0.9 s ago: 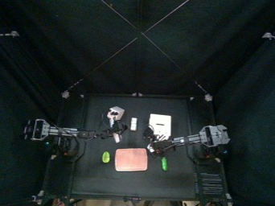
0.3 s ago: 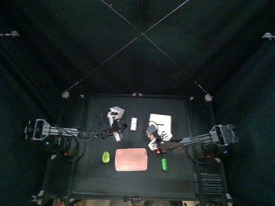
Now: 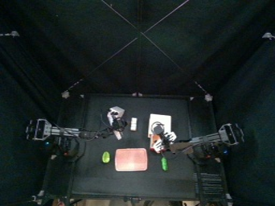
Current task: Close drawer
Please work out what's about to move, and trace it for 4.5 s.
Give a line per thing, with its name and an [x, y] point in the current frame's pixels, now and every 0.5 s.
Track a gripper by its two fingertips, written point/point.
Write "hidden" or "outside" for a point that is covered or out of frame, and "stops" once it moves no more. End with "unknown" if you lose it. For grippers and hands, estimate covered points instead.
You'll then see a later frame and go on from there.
wooden drawer with red front: [157, 143] [157, 143] [157, 143] [157, 143] [157, 143] [157, 143] [157, 139] [157, 135] [157, 131] [157, 130]
robot's left gripper: [130, 123]/[130, 124] [137, 127]/[137, 127] [150, 132]/[150, 132] [154, 125]/[155, 126] stops
robot's right gripper: [156, 141]/[163, 136] [160, 140]/[162, 138] [160, 150]/[161, 148] [161, 153]/[162, 150] [161, 154]/[162, 152] [161, 154]/[162, 151] [159, 147]/[160, 145] [159, 141]/[161, 139] [161, 136]/[163, 135] [160, 136]/[162, 134]

